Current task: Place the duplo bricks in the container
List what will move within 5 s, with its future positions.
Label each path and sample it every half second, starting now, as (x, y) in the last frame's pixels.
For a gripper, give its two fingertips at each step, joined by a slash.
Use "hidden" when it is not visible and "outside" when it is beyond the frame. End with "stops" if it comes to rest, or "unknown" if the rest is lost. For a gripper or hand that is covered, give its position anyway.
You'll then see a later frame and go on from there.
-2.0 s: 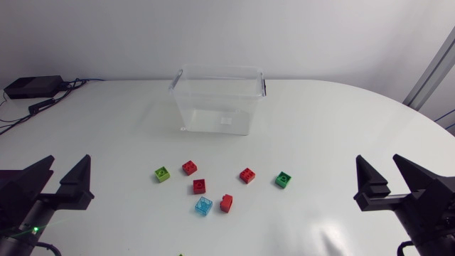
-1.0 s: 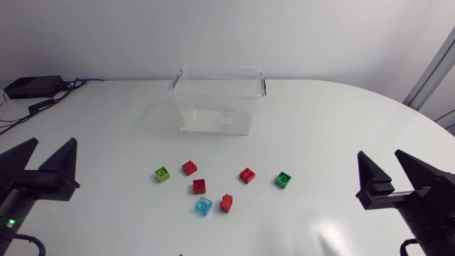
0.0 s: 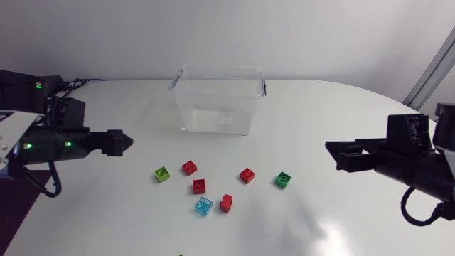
lime green duplo brick: (162, 174) (162, 174) (162, 174) (163, 175) (165, 158) (168, 128) (176, 95) (191, 83) (198, 91) (207, 110) (208, 114)
dark green duplo brick: (283, 180) (283, 180) (283, 180) (283, 180) (283, 180) (283, 179) (285, 172) (284, 148) (275, 114) (263, 89) (249, 80)
robot's left gripper: (108, 147)/(136, 148) (134, 162)/(153, 174) (153, 166)/(166, 186) (161, 174)/(168, 188) (160, 184)/(163, 193) (163, 150)/(167, 159) (177, 98)/(183, 105) (192, 81)/(198, 85) (190, 76)/(205, 84) (166, 68)/(185, 82) (169, 135)/(183, 155)
robot's right gripper: (324, 145)/(355, 144) (316, 160)/(345, 158) (307, 183)/(329, 168) (289, 188)/(308, 171) (280, 193)/(295, 177) (280, 189)/(286, 181) (285, 181)/(290, 174) (283, 161)/(289, 154) (272, 118)/(280, 112) (261, 95)/(269, 90) (249, 88)/(256, 83)

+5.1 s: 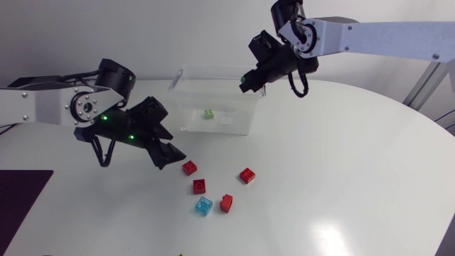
dark green duplo brick: (246, 80) (237, 124) (230, 126) stops
red duplo brick: (189, 168) (189, 168) (190, 167) (189, 166) (184, 113) (185, 62) (195, 74) (200, 119) stops
red duplo brick: (247, 176) (247, 176) (247, 176) (247, 176) (247, 176) (247, 176) hidden hidden hidden (254, 84) (248, 97)
robot's left gripper: (172, 142)/(185, 164) (181, 156)/(192, 176) (186, 162)/(195, 178) (188, 168)/(192, 175) (183, 116)/(188, 124) (183, 67)/(190, 73) (191, 77)/(200, 83) (179, 66)/(199, 80) (152, 136)/(166, 161) (141, 199)/(148, 235) (136, 221)/outside
robot's right gripper: (246, 87)/(254, 83) (243, 87)/(264, 74) (246, 132)/(268, 112) (248, 166)/(268, 145) (246, 183)/(264, 164) (242, 188)/(258, 171) (244, 182)/(251, 175) (254, 164)/(261, 156) (257, 108)/(266, 102) (250, 86)/(259, 81) (246, 83)/(254, 79)

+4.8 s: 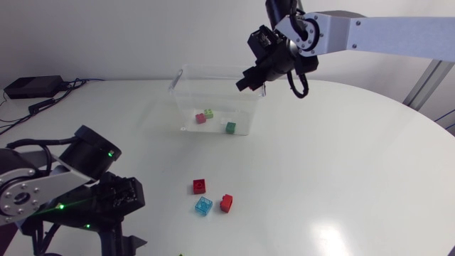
red duplo brick: (250, 83) (245, 118) (243, 121) (242, 123) (242, 123) (242, 123) hidden hidden (242, 123) stops
green duplo brick: hidden hidden hidden hidden (139, 239) (139, 239) (139, 235) (139, 217) (142, 169) (164, 116) (184, 92)
robot's left gripper: (139, 212)/(143, 251) (133, 227)/outside (134, 244)/outside (136, 242)/outside (130, 208)/(134, 245) (134, 221)/outside (140, 232)/(143, 253) (139, 231)/(141, 243) (144, 174)/(149, 185) (168, 109)/(173, 117) (188, 94)/(192, 101)
robot's right gripper: (248, 84)/(257, 80) (241, 85)/(259, 75) (243, 87)/(268, 73) (245, 92)/(271, 77) (247, 98)/(272, 83) (247, 103)/(272, 87) (224, 148)/(246, 124) (206, 214)/(220, 177) (214, 224)/(226, 190) (223, 221)/(235, 192) (220, 212)/(231, 186)

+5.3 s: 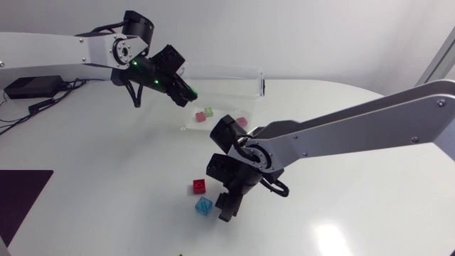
red duplo brick: hidden hidden hidden (233, 122) hidden hidden (226, 110) (221, 107) stops
green duplo brick: (191, 93) (196, 121) (198, 130) (191, 129) (191, 129) (190, 129) (190, 128) hidden hidden hidden hidden
robot's left gripper: (192, 96)/(197, 102) (192, 94)/(200, 105) (189, 84)/(199, 96) (178, 118)/(187, 131) (183, 136)/(191, 148) (186, 131)/(196, 144) (185, 126)/(197, 137) (188, 128)/(194, 132) (172, 113)/(178, 118) (177, 55)/(184, 60) (189, 74)/(200, 81)
robot's right gripper: (223, 208)/(231, 190) (226, 208)/(230, 198) (227, 197)/(231, 186) (231, 106)/(239, 99) (229, 81)/(237, 75) (232, 71)/(239, 66) (225, 78)/(244, 65) (225, 80)/(245, 66) (226, 86)/(246, 71) (230, 82)/(250, 67) (232, 91)/(252, 76)

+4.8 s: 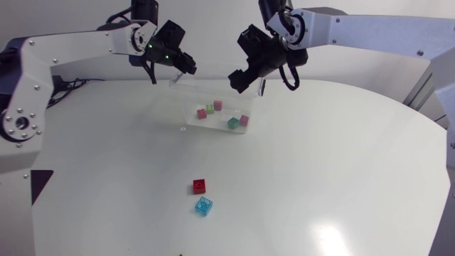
red duplo brick: (201, 114) (211, 116) (211, 116) (211, 116) (211, 116) (211, 116) (211, 116) (211, 116) hidden hidden hidden
red duplo brick: (199, 186) (199, 186) (199, 186) (199, 186) (199, 186) (199, 186) (199, 186) (197, 182) (176, 142) (181, 69) (191, 68)
robot's left gripper: (189, 64)/(196, 69) (188, 74)/(204, 85) (186, 76)/(203, 89) (177, 56)/(198, 72) (143, 110)/(163, 130) (173, 158)/(183, 187) (192, 171)/(197, 199) (199, 183)/(201, 196) (178, 143)/(181, 152) (181, 71)/(186, 78) (190, 69)/(197, 76)
robot's right gripper: (231, 88)/(252, 73) (232, 86)/(253, 71) (236, 85)/(258, 69) (234, 83)/(254, 67) (219, 100)/(234, 84) (222, 112)/(238, 91) (234, 164)/(246, 135) (220, 194)/(231, 163) (214, 213)/(225, 182) (208, 216)/(220, 185) (204, 217)/(216, 185)

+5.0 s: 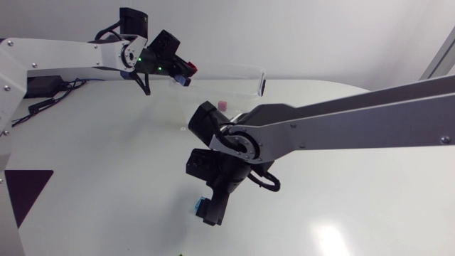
red duplo brick: (191, 68) (192, 100) (193, 113) (193, 113) (193, 113) hidden (193, 113) stops
translucent blue duplo brick: (203, 206) hidden hidden hidden hidden hidden (227, 161) (242, 124) (247, 73) hidden (239, 100)
lime green duplo brick: (181, 255) (181, 255) (181, 255) (181, 255) (181, 255) (181, 255) (181, 255) (181, 255) hidden (183, 212) (182, 148)
robot's left gripper: (190, 69)/(197, 76) (165, 70)/(182, 87) (137, 126)/(153, 151) (133, 167)/(142, 201) (156, 205)/(154, 248) (171, 225)/outside (181, 241)/outside (185, 253)/outside outside (184, 213)/(181, 227) (183, 137)/(184, 150)
robot's right gripper: (204, 217)/(216, 185) (202, 214)/(214, 183) (203, 218)/(215, 188) (203, 223)/(215, 195) (206, 215)/(211, 203) (220, 179)/(226, 170) (231, 175)/(238, 166) (245, 128)/(253, 122) (246, 80)/(255, 76) (242, 77)/(250, 74) (237, 83)/(253, 76)

